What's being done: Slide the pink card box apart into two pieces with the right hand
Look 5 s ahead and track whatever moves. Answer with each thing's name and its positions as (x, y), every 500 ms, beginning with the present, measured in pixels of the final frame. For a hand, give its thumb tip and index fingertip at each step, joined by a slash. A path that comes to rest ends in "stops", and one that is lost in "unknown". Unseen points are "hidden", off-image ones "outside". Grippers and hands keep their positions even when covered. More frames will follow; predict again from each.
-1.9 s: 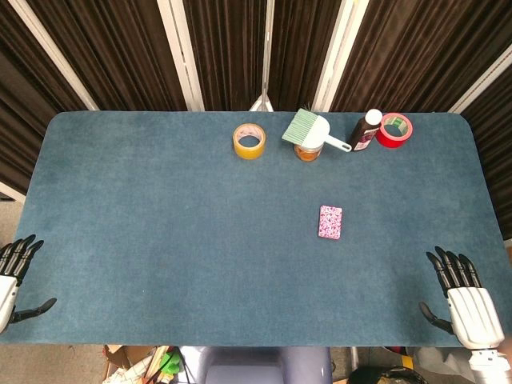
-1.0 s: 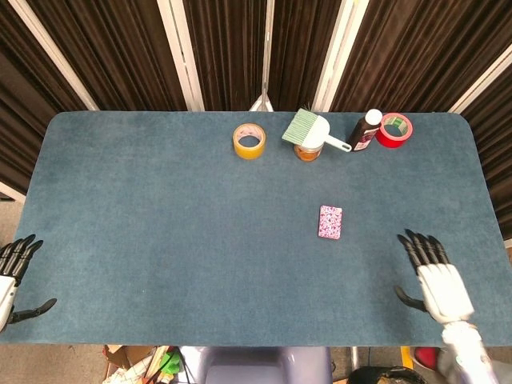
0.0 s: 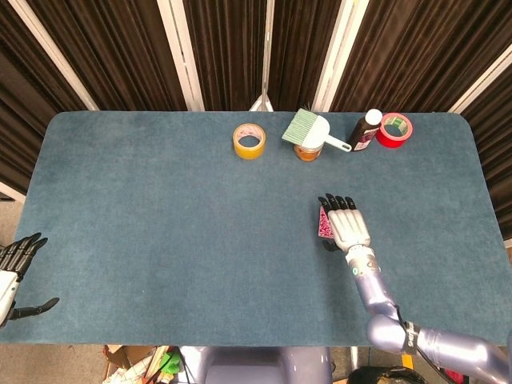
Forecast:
pink patterned card stack: (330, 222) (330, 222) (330, 222) (330, 222) (330, 222) (329, 219) (345, 215) (370, 222) (367, 226) (367, 226) hidden
right robot hand: (323, 242)/(318, 198) (324, 241)/(320, 199) (329, 240)/(325, 201) (331, 240)/(328, 203) (331, 239)/(329, 204) (330, 237)/(328, 201) (348, 236)/(345, 197) (372, 240)/(372, 203) (371, 243)/(370, 203) (367, 243)/(366, 201) (341, 242)/(337, 198)

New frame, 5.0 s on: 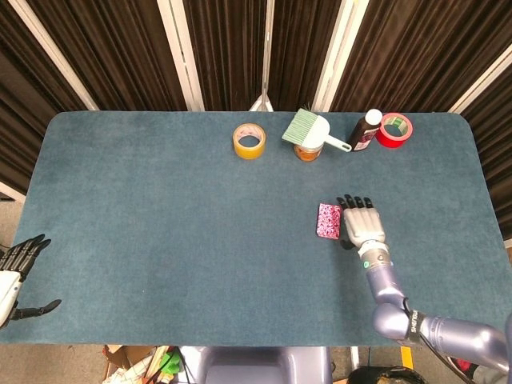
pink patterned card stack: (329, 221) (329, 221) (329, 221) (329, 221) (328, 222) (328, 220) (327, 222) (317, 221) (295, 225) (292, 228) (302, 227)
right robot hand: (341, 242)/(337, 198) (329, 242)/(324, 201) (331, 241)/(327, 201) (333, 241)/(329, 201) (333, 241)/(329, 205) (333, 238)/(331, 201) (334, 239)/(330, 203) (322, 239)/(320, 202) (301, 243)/(298, 207) (299, 247)/(294, 210) (309, 245)/(304, 208)

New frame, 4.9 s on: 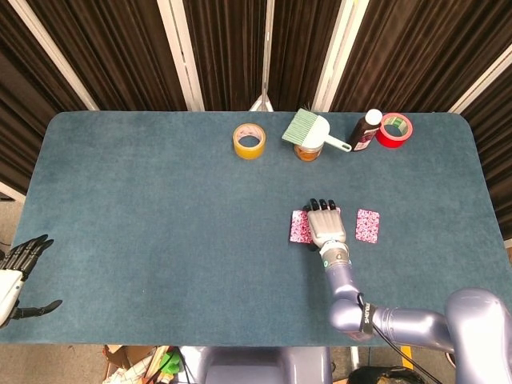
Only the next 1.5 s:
right robot hand: (309, 245)/(304, 208) (310, 246)/(304, 210) (310, 246)/(305, 204) (329, 242)/(322, 194)

